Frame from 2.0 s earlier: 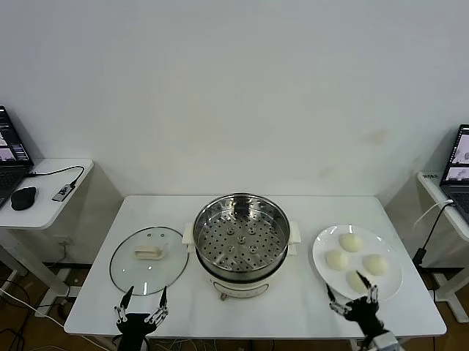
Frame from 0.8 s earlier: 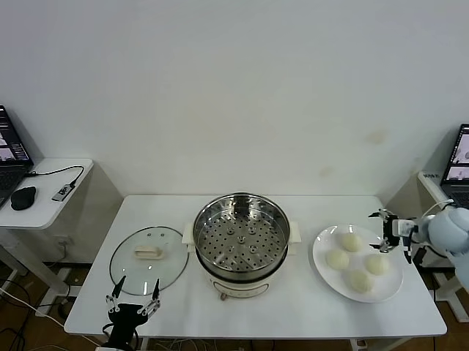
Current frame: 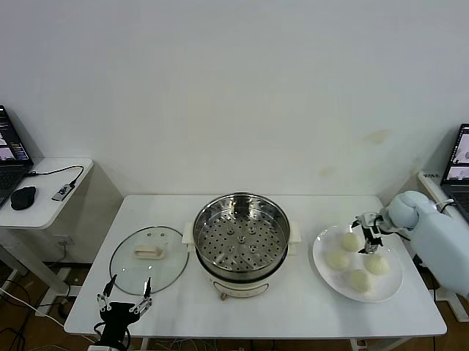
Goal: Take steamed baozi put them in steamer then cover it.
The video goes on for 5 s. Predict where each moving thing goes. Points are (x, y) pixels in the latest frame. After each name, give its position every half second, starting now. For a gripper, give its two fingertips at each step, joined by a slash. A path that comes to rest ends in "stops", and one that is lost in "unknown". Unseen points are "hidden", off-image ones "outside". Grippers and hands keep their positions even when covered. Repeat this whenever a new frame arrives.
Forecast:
white baozi: (351, 242) (351, 242) (352, 239) (350, 219) (316, 192) (264, 192) (238, 207) (239, 215) stops
robot's left gripper: (117, 274)/(151, 277) (116, 274)/(150, 277) (115, 274)/(149, 277) (116, 277)/(150, 278) (116, 276)/(150, 276) (115, 276)/(148, 275) (110, 274)/(144, 273) (110, 273)/(144, 272) (109, 273)/(142, 272) (109, 268)/(143, 268) (109, 268)/(143, 268)
robot's right gripper: (351, 229)/(358, 252) (353, 235)/(358, 253) (354, 233)/(358, 248) (353, 202)/(357, 219) (302, 174)/(307, 192) (243, 188)/(255, 203) (231, 205)/(246, 215) (232, 211)/(249, 218) (234, 202)/(257, 216) (281, 190)/(296, 215) (336, 216)/(345, 243)

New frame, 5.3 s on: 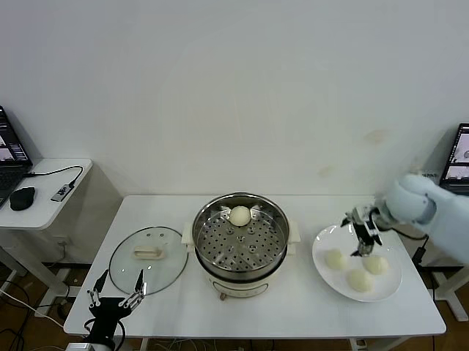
white baozi: (336, 259) (336, 259) (336, 259) (336, 258) (344, 246) (302, 237) (260, 228) (226, 222) (218, 230) (216, 233) (216, 233)
robot's left gripper: (109, 269)/(143, 269) (105, 271)/(140, 271) (104, 271)/(138, 270) (104, 271)/(138, 270) (106, 268)/(140, 268) (108, 265)/(142, 265) (104, 264)/(139, 263) (102, 264)/(137, 263) (102, 263)/(137, 262) (104, 261)/(139, 261) (108, 262)/(142, 262)
robot's right gripper: (348, 235)/(355, 262) (346, 244)/(352, 270) (338, 248)/(343, 270) (337, 252)/(341, 268) (344, 230)/(347, 248) (308, 187)/(309, 206) (248, 196)/(250, 215) (224, 218)/(225, 236) (219, 222)/(219, 242) (237, 207)/(240, 234) (293, 209)/(302, 237)

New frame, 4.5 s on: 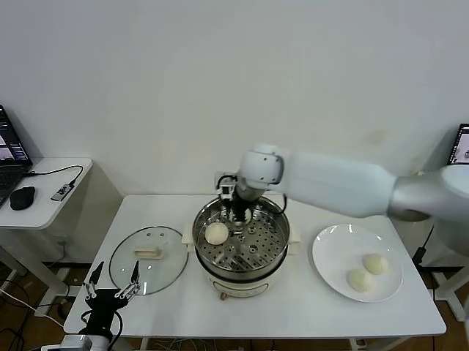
white baozi: (359, 280) (359, 280) (359, 280) (359, 280) (359, 280) (360, 279) (361, 279) (363, 272) (337, 251) (293, 223) (261, 213)
robot's right gripper: (237, 207)/(240, 234) (293, 209)/(302, 237) (350, 237)/(358, 266) (374, 261)/(382, 290) (364, 269)/(372, 297) (361, 271)/(368, 296) (361, 271)/(366, 291) (362, 268)/(367, 285) (355, 230)/(359, 247) (297, 190)/(301, 209) (245, 215)/(254, 232)

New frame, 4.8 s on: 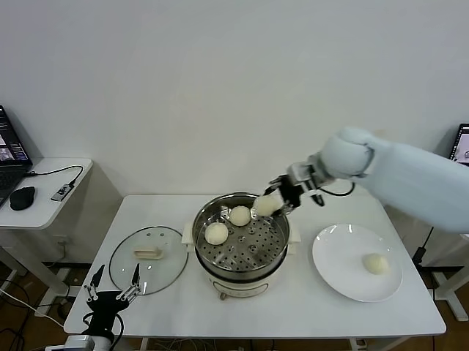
white baozi: (266, 205) (254, 224) (243, 243) (244, 248) (245, 253) stops
robot's right gripper: (259, 202)/(267, 220) (235, 230)/(249, 244) (237, 239)/(253, 249) (234, 245)/(252, 255) (234, 236)/(260, 251) (257, 208)/(277, 231) (322, 209)/(330, 237) (367, 237)/(375, 265) (379, 249)/(386, 276) (376, 251)/(381, 274) (375, 253)/(379, 271)

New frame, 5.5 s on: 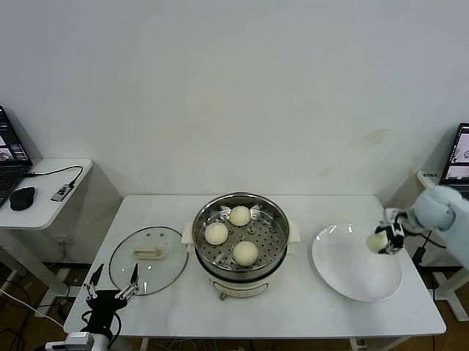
white baozi: (377, 242) (326, 199) (299, 202) (278, 217) (261, 228) stops
robot's left gripper: (104, 263)/(138, 263) (107, 261)/(141, 261) (105, 264)/(139, 263) (103, 264)/(137, 263) (103, 263)/(137, 262) (103, 263)/(137, 262) (105, 263)/(139, 263) (109, 265)/(142, 265) (105, 256)/(139, 263) (122, 251)/(140, 268) (136, 238)/(145, 256)
robot's right gripper: (376, 231)/(379, 250) (325, 185)/(327, 205) (272, 189)/(272, 209) (265, 211)/(265, 230) (264, 217)/(264, 239) (267, 203)/(267, 231) (279, 190)/(270, 218) (307, 176)/(285, 197) (382, 214)/(350, 222) (426, 262)/(389, 262) (439, 285)/(400, 281)

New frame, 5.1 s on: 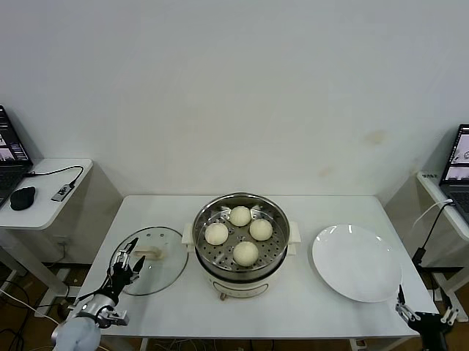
glass lid with cream handle: (149, 261) (149, 261) (149, 261) (146, 261) (138, 258) (117, 248) (142, 238) (176, 230) (207, 226) (231, 227) (241, 230)
robot's left gripper: (138, 237)/(146, 255) (142, 230)/(148, 248) (144, 225)/(149, 242) (146, 232)/(149, 239) (138, 232)/(139, 234) (113, 219)/(114, 221) (125, 198)/(126, 200) (173, 196)/(174, 199) (202, 192)/(202, 195) (232, 193)/(232, 195) (241, 197)/(241, 200)
robot's right gripper: (442, 288)/(402, 284) (443, 295)/(403, 291) (440, 299)/(401, 295) (436, 300)/(398, 296) (426, 293)/(389, 291) (405, 283)/(370, 285) (388, 280)/(355, 283) (372, 277)/(341, 281) (363, 278)/(333, 283) stops

